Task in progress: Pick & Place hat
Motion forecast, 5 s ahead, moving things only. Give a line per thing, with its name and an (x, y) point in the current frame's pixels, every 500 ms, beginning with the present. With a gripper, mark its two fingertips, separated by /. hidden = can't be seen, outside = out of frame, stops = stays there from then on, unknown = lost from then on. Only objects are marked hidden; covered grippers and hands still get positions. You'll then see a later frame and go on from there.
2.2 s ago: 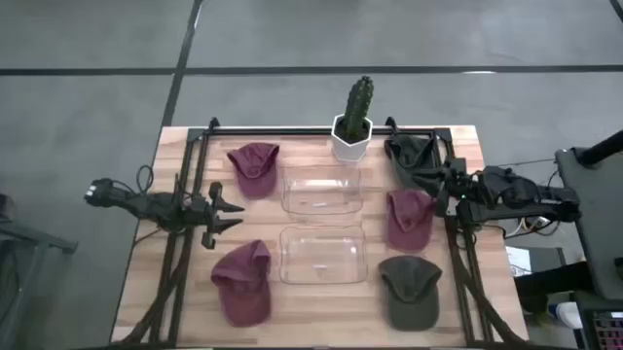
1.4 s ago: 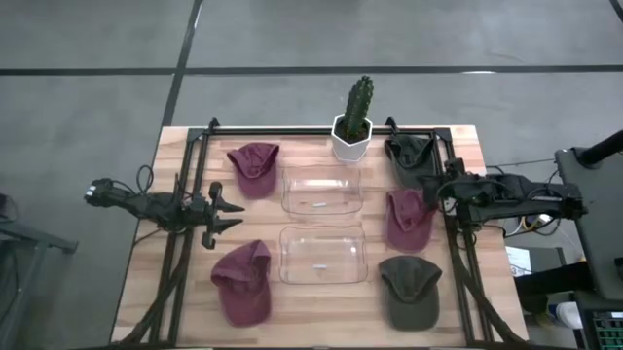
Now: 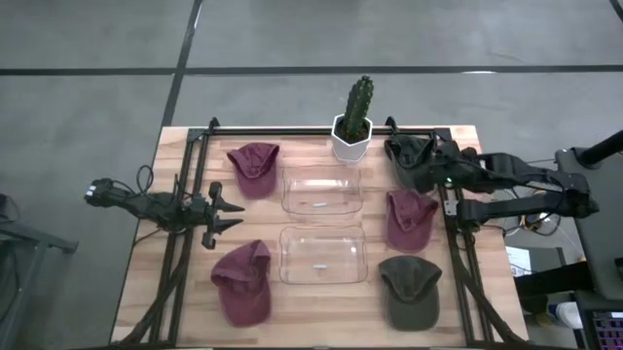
dark green cap: (412, 160) (412, 160) (412, 160) (412, 160) (412, 160) (413, 158) (416, 152) (419, 146) (426, 137) (419, 139) (413, 143)
robot's right gripper: (420, 166)/(434, 160) (424, 159)/(443, 159) (421, 158)/(438, 159) (419, 159)/(436, 160) (419, 163)/(436, 167) (417, 171)/(432, 175) (421, 170)/(424, 171) (430, 156)/(430, 156) (440, 153)/(440, 153) (430, 161)/(430, 161) (436, 166)/(436, 166)

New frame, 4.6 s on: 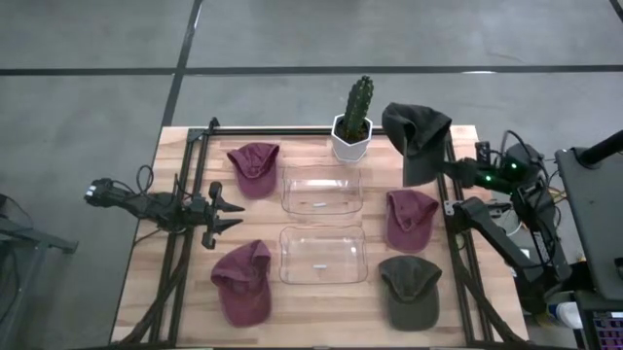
dark green cap: (418, 140) (412, 144) (397, 157) (368, 186) (340, 215) (324, 240) (322, 252) stops
robot's right gripper: (432, 163)/(432, 163) (435, 167)/(435, 167) (419, 161)/(419, 161) (398, 161)/(398, 161) (366, 201)/(366, 200) (349, 225)/(349, 225) (343, 239)/(343, 239) (344, 239)/(344, 239) (344, 240)/(344, 239) (343, 242)/(344, 238) (350, 242)/(351, 234)

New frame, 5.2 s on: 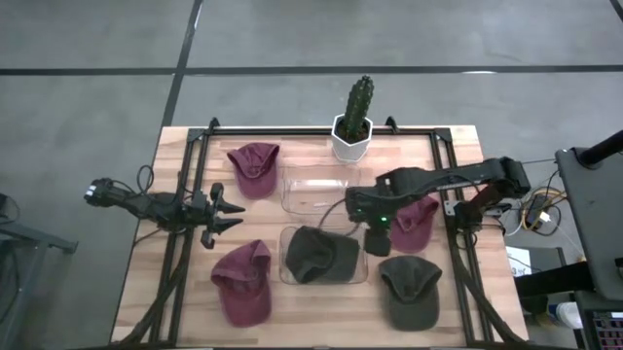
dark green cap: (411, 292) (411, 292) (411, 292) (411, 292) (411, 292) (411, 292) (411, 292) (410, 304) (402, 312) (387, 305) (365, 275)
robot's right gripper: (370, 243)/(371, 237) (402, 259)/(404, 254) (424, 265)/(431, 260) (424, 286)/(437, 280) (432, 297)/(449, 293) (426, 294)/(443, 291) (422, 292)/(434, 290) (427, 297)/(427, 297) (424, 318)/(424, 318) (402, 296)/(402, 296) (380, 257)/(380, 256)

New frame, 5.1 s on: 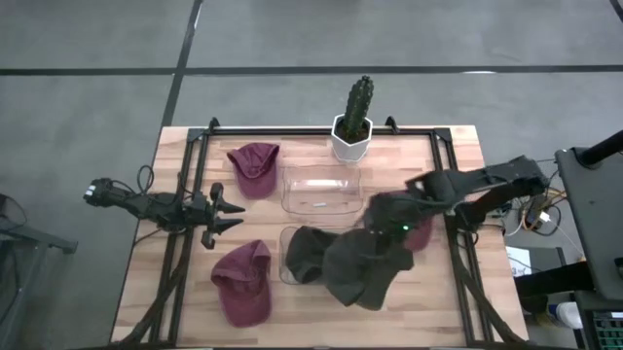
dark green cap: (361, 269) (345, 265) (330, 262) (314, 259) stops
robot's left gripper: (244, 212)/(243, 220) (244, 212)/(243, 220) (244, 212)/(243, 220) (244, 212)/(243, 220) (244, 212)/(243, 220) (244, 212)/(243, 220) (244, 212)/(243, 220) (244, 212)/(243, 220) (244, 212)/(243, 220) (244, 212)/(243, 220) (233, 215)/(229, 223)
robot's right gripper: (376, 253)/(376, 253) (351, 244)/(351, 243) (329, 233)/(329, 233) (328, 236)/(328, 236) (334, 239)/(334, 239) (330, 240)/(329, 238) (335, 242)/(332, 234) (326, 235)/(324, 229) (320, 235)/(320, 235) (337, 235)/(337, 234) (347, 225)/(346, 224)

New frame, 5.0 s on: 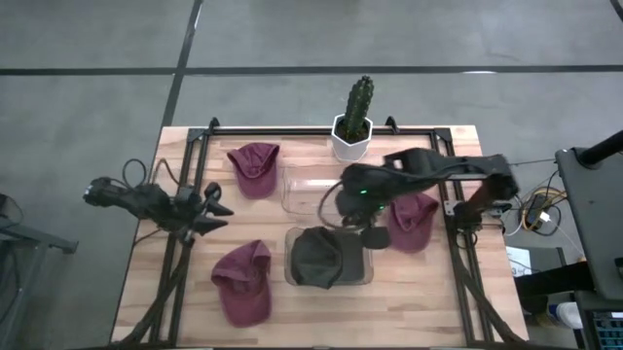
robot's left gripper: (234, 215)/(230, 223) (235, 215)/(232, 223) (237, 237)/(236, 243) (211, 268)/(217, 270) (224, 281)/(231, 284) (217, 289)/(224, 291) (214, 297)/(221, 300) (212, 298)/(220, 301) (214, 297)/(222, 299) (220, 292)/(228, 294) (221, 291)/(229, 293)
robot's right gripper: (345, 226)/(345, 226) (365, 220)/(365, 219) (372, 223)/(372, 222) stops

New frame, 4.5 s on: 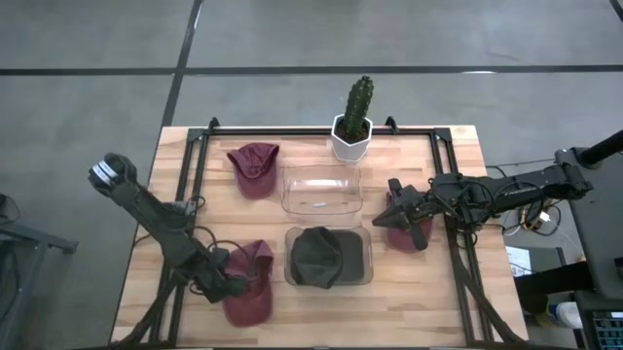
maroon cap: (246, 283) (248, 286) (250, 289) (248, 290) (233, 277) (238, 239) (261, 196) (277, 163) (274, 147) (272, 141) (272, 139)
robot's left gripper: (220, 292)/(228, 294) (221, 291)/(229, 293) (228, 291)/(231, 292) (229, 291)/(230, 291) (207, 274)/(207, 274) (212, 239)/(212, 239) (237, 199)/(237, 199) (252, 172)/(252, 172) (250, 163)/(250, 163) (248, 159)/(248, 159) (248, 155)/(248, 155)
robot's right gripper: (373, 224)/(372, 224) (373, 224)/(372, 224) (373, 224)/(372, 224) (373, 224)/(372, 223) (373, 224)/(372, 223) (369, 222)/(368, 222) (353, 224)/(352, 220) (325, 195)/(325, 183) (312, 166)/(317, 155) (307, 165)/(311, 154) (308, 164)/(312, 153)

